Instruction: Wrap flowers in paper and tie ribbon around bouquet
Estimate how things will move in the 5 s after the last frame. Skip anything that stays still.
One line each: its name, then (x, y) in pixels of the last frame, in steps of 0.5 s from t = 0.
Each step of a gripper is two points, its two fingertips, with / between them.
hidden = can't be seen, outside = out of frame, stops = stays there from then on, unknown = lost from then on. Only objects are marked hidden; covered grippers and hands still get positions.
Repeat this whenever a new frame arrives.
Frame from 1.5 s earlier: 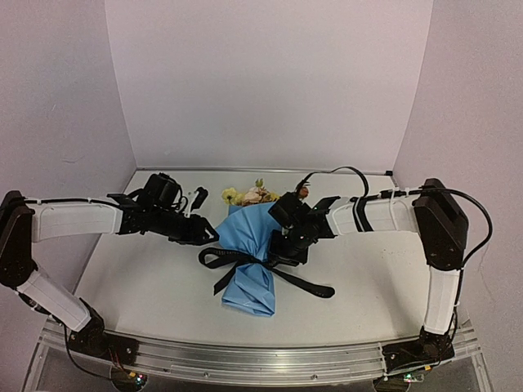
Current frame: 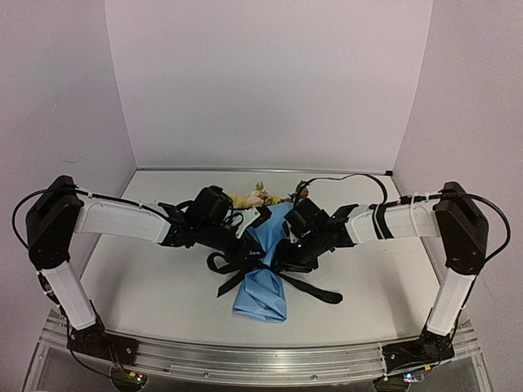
blue paper-wrapped bouquet: (262, 248) (263, 248) (263, 248) (264, 248) (265, 249) (267, 250) (268, 250) (269, 250) (274, 248) (279, 247) (279, 247)
black ribbon: (269, 274) (269, 275) (269, 275) (270, 275) (272, 276) (276, 278) (279, 280) (281, 280) (287, 278) (295, 278) (297, 278)
left gripper: (264, 254)/(260, 260) (265, 256)/(260, 261) (265, 259)/(261, 263) (266, 261)/(262, 265) (269, 263)/(265, 267) (272, 266)/(268, 270) (273, 267)/(269, 271) (273, 267)/(269, 271) (268, 274)/(262, 278) (258, 259)/(253, 264) (252, 256)/(248, 261)
right gripper: (274, 265)/(277, 270) (277, 264)/(280, 269) (280, 263)/(282, 268) (282, 262)/(285, 267) (285, 262)/(288, 267) (291, 263)/(294, 267) (302, 263)/(304, 266) (311, 262)/(312, 265) (320, 262)/(322, 265) (324, 264)/(326, 267) (320, 266)/(323, 269)

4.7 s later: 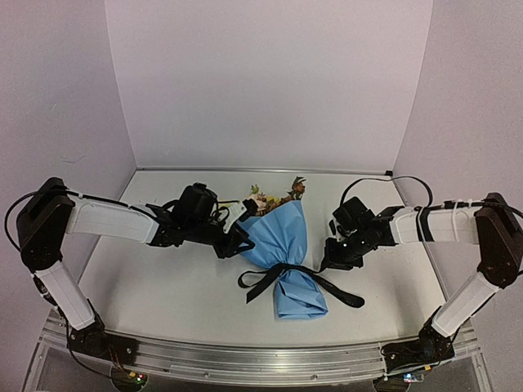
blue paper-wrapped bouquet: (279, 247) (279, 247) (279, 247) (279, 247) (278, 247) (277, 248) (270, 249) (269, 249) (266, 249) (266, 249) (263, 253)
black ribbon: (297, 278) (297, 278) (297, 278) (296, 278) (293, 278) (290, 277) (282, 274) (279, 272) (275, 271) (276, 273) (275, 277)
left gripper: (255, 243)/(250, 248) (250, 267)/(246, 271) (250, 276)/(246, 283) (247, 273)/(243, 281) (243, 269)/(239, 278) (242, 267)/(237, 276) (233, 259)/(229, 272) (227, 255)/(224, 267) (219, 252)/(217, 264) (216, 255)/(214, 266) (210, 259)/(209, 270)
right gripper: (321, 265)/(324, 268) (319, 267)/(322, 269) (335, 283)/(341, 287) (352, 297)/(356, 302) (354, 302)/(358, 309) (349, 299)/(352, 305) (345, 291)/(349, 299) (343, 290)/(346, 297) (341, 287)/(344, 294) (346, 288)/(349, 296) (350, 293)/(353, 300)

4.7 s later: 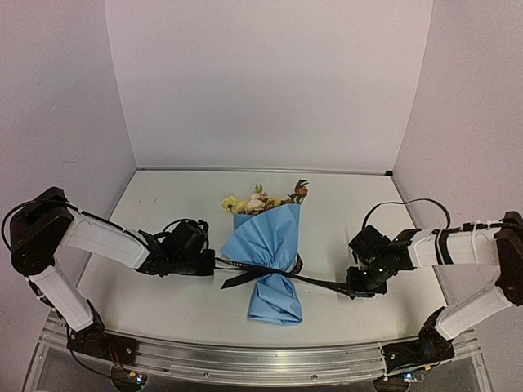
blue paper-wrapped bouquet: (266, 249) (261, 255) (259, 256) stops
black ribbon: (278, 274) (273, 279) (271, 281) (271, 281) (271, 282) (271, 282) (269, 283) (270, 283) stops
left gripper: (215, 257)/(214, 268) (207, 260)/(205, 271) (216, 260)/(211, 272) (230, 266)/(224, 278) (246, 282)/(242, 288) (248, 285)/(244, 290) (244, 287)/(241, 292) (244, 287)/(240, 292) (244, 287)/(240, 292) (236, 247)/(232, 254) (226, 210)/(223, 219)
right gripper: (348, 290)/(351, 297) (352, 294)/(354, 302) (322, 280)/(327, 285) (296, 272)/(303, 276) (280, 273)/(285, 278) (279, 276)/(284, 280) (288, 278)/(292, 281) (302, 277)/(304, 280) (309, 277)/(311, 280) (314, 266)/(320, 271) (326, 260)/(334, 267)

